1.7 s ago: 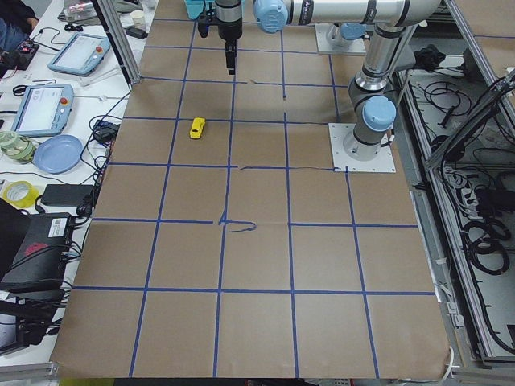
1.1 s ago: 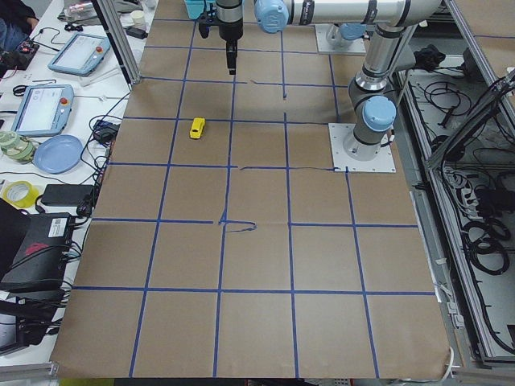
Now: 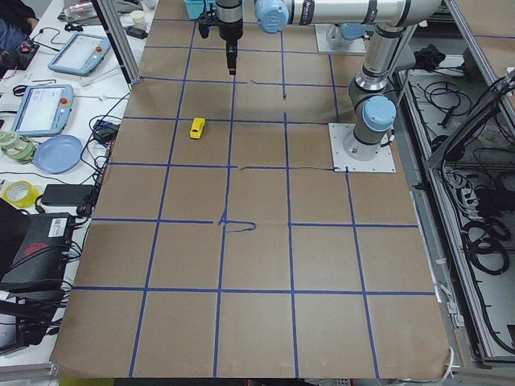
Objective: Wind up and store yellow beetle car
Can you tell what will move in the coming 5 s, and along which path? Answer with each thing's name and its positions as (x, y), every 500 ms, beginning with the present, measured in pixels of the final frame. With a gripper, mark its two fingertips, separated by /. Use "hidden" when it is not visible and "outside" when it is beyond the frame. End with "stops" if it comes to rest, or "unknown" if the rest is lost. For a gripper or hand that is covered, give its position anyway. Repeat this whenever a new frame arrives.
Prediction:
robot's left gripper: (233, 75)/(233, 58) (233, 75)/(233, 58) (233, 76)/(233, 59) (232, 78)/(232, 61) (221, 86)/(220, 69) (217, 98)/(207, 82) (216, 112)/(200, 100) (210, 121)/(190, 115) (208, 127)/(188, 122) (209, 130)/(190, 125) (208, 132)/(189, 127)

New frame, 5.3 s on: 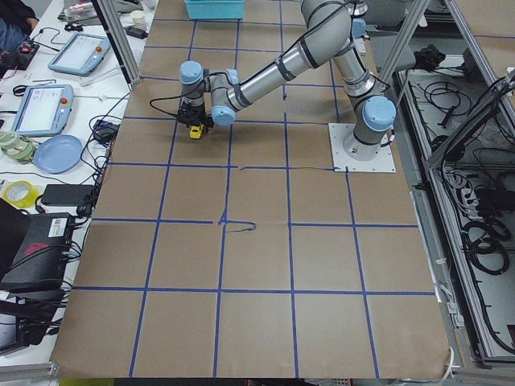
yellow beetle toy car: (197, 128) (196, 122) (195, 116) (197, 110) (200, 105) (201, 110) (200, 116) (198, 122) (197, 127) (196, 133) (195, 139)
robot's left gripper: (207, 131)/(189, 127) (205, 130)/(191, 127) (199, 125)/(189, 123) (202, 105)/(193, 104) (206, 106)/(197, 105) (206, 113)/(196, 112) (205, 117)/(195, 116) (203, 122)/(194, 122) (202, 129)/(192, 128) (201, 134)/(191, 133) (199, 139)/(190, 138)

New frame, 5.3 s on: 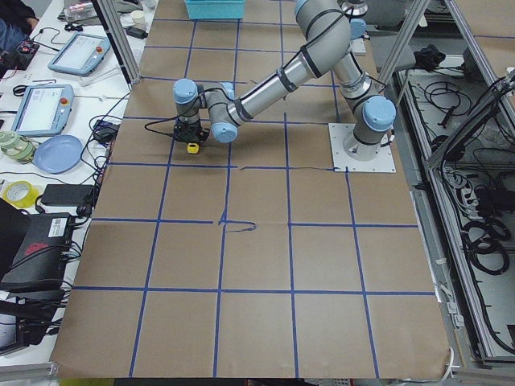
yellow beetle toy car: (194, 143) (195, 142) (195, 141) (199, 126) (208, 85) (220, 38) (223, 27) stops
robot's left gripper: (199, 143)/(189, 142) (199, 147)/(189, 146) (198, 146)/(188, 145) (199, 143)/(182, 140) (195, 134)/(177, 125) (195, 122)/(181, 109) (202, 97)/(192, 82) (212, 71)/(204, 56) (219, 65)/(222, 50) (228, 63)/(231, 47) (232, 67)/(234, 50)
robot's right gripper: outside outside outside outside outside outside outside (236, 3)/outside (232, 8)/(222, 2) (233, 7)/(218, 5) (234, 12)/(218, 12)

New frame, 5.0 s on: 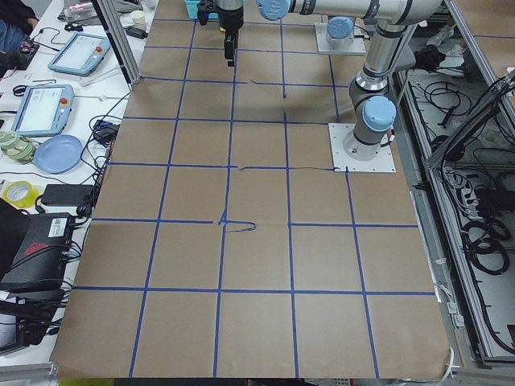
robot's right gripper: (234, 13)/(218, 13) (232, 20)/(216, 20) (230, 26)/(219, 25) (228, 23)/(220, 22) (224, 1)/(216, 1) outside outside (224, 2)/(217, 2) (227, 3)/(217, 3) outside outside

